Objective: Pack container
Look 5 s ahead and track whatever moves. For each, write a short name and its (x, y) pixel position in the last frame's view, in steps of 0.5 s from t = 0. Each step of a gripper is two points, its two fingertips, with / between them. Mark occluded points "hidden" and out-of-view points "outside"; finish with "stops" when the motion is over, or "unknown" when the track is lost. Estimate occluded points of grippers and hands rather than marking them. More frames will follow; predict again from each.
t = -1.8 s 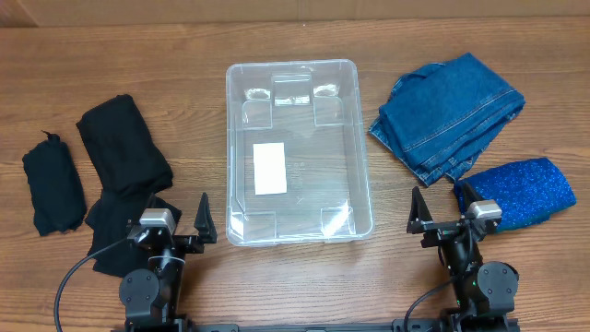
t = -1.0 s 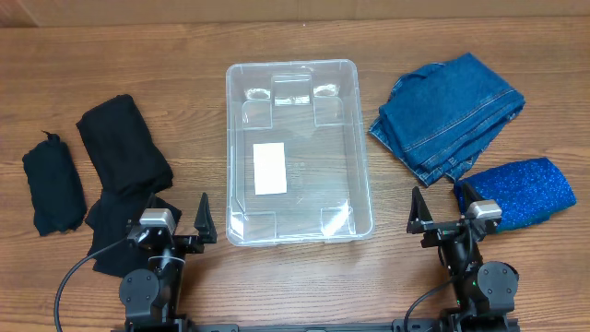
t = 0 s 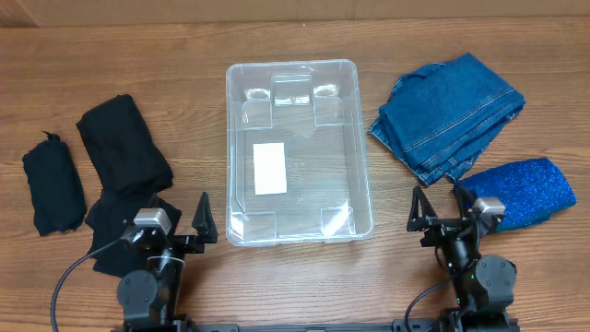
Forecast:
folded blue jeans: (446, 115) (446, 115) (446, 115) (446, 115) (446, 115) (445, 115) (442, 114) (437, 114) (435, 114) (424, 108) (417, 103)
robot's left gripper: (157, 195)/(203, 193) (134, 165)/(187, 160) (138, 152)/(189, 142) (139, 154)/(190, 144) stops
robot's right gripper: (416, 188)/(458, 188) (447, 126)/(497, 138) (478, 92)/(521, 115) (490, 111)/(517, 139) (471, 123)/(494, 150) (468, 120)/(489, 147) (462, 109)/(476, 137) (460, 113)/(473, 142) (463, 115)/(471, 144) (445, 102)/(456, 129) (434, 99)/(449, 124)

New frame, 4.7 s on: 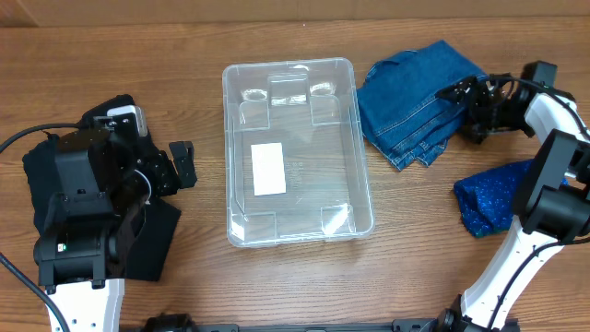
folded blue jeans: (417, 103) (416, 103) (416, 98) (416, 89) (377, 102) (336, 116) (303, 139) (286, 159) (296, 165) stops
robot's right gripper: (435, 98)/(450, 126) (436, 108)/(445, 123) (438, 112)/(443, 119) (445, 75)/(450, 81) (469, 33)/(474, 36) (365, 97)/(370, 93) (304, 133)/(308, 131) (296, 136)/(302, 136) (323, 136)/(347, 134) (328, 119)/(328, 119) (325, 143)/(325, 143)

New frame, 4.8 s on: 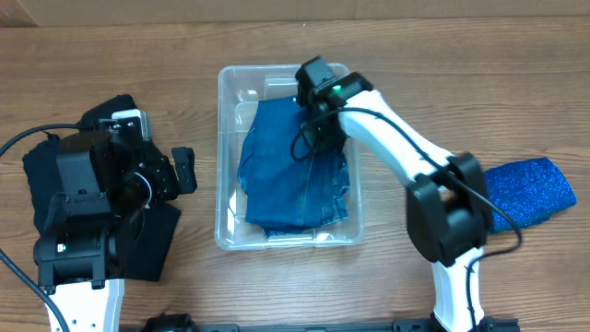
clear plastic bin: (289, 157) (291, 157) (291, 157) (291, 157) (299, 151) (306, 146) stops
folded blue jeans: (295, 166) (298, 167) (298, 167) (299, 165) (305, 158) (310, 152) stops
robot's right gripper: (324, 142)/(324, 142) (334, 150)/(334, 149) (312, 162)/(313, 162) (317, 211)/(321, 209) (341, 180)/(344, 178) (324, 118)/(331, 116) (534, 86)/(570, 134) (583, 167)/outside (520, 197)/(529, 240) (505, 204)/(513, 244) (509, 193)/(514, 229)

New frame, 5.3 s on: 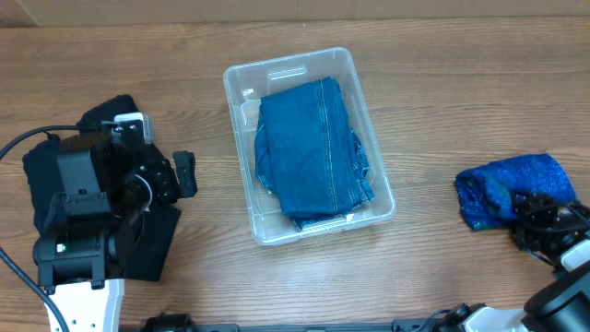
sparkly blue cloth: (514, 190) (501, 191) (512, 144) (413, 69) (322, 59) (282, 89) (283, 86) (283, 92) (285, 97) (286, 101) (287, 104)
robot's left gripper: (140, 165)/(192, 158) (140, 165)/(192, 158) (140, 165)/(192, 158) (140, 165)/(192, 158) (131, 164)/(185, 155) (118, 159)/(175, 150) stops
robot's right gripper: (506, 197)/(507, 219) (493, 204)/(492, 213) (509, 143)/(512, 150) (410, 87)/(415, 88) (315, 69)/(320, 74) (285, 83)/(288, 89) (288, 87)/(290, 93) (276, 102)/(289, 123) (285, 115)/(304, 136) (304, 103)/(304, 103) (294, 118)/(294, 118)

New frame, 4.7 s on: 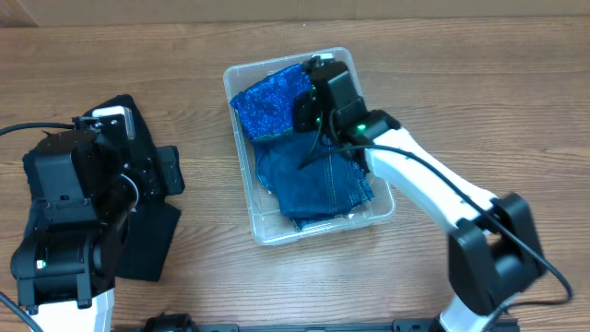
folded blue jeans: (310, 152) (310, 152) (310, 152) (308, 153) (299, 153) stops
robot's left gripper: (118, 161)/(176, 152) (119, 162)/(176, 152) (119, 162)/(176, 153) (119, 165)/(176, 155) (120, 169)/(177, 159) (114, 171)/(172, 160) (78, 193)/(137, 165) (89, 160)/(129, 137) (81, 169)/(113, 143) (88, 245)/(104, 204) (98, 295)/(108, 248)
robot's right gripper: (300, 101)/(300, 101) (296, 118)/(298, 117) (414, 98)/(427, 99) (418, 188)/(427, 190) (372, 208)/(380, 208) (390, 199)/(409, 201) (423, 172)/(468, 186) stops

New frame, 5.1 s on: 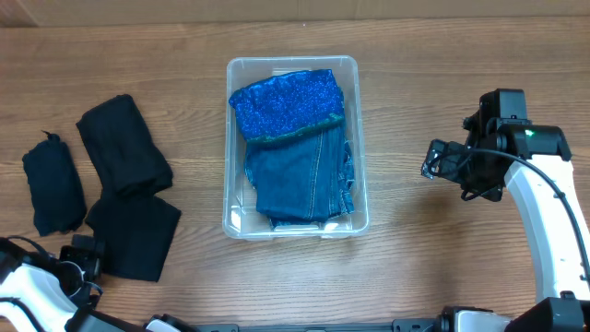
folded black cloth: (133, 234) (133, 234) (133, 234) (137, 229) (133, 193) (209, 144) (281, 151) (290, 177) (279, 181) (271, 180) (271, 180)
robot's left gripper: (99, 296)/(109, 249) (118, 292)/(127, 248) (118, 262)/(126, 230) (137, 244)/(137, 242) (130, 208)/(130, 207) (186, 110)/(187, 110) (290, 154)/(292, 153) (288, 181)/(289, 181) (247, 186)/(283, 183) (241, 160)/(283, 159) (224, 149)/(265, 151)

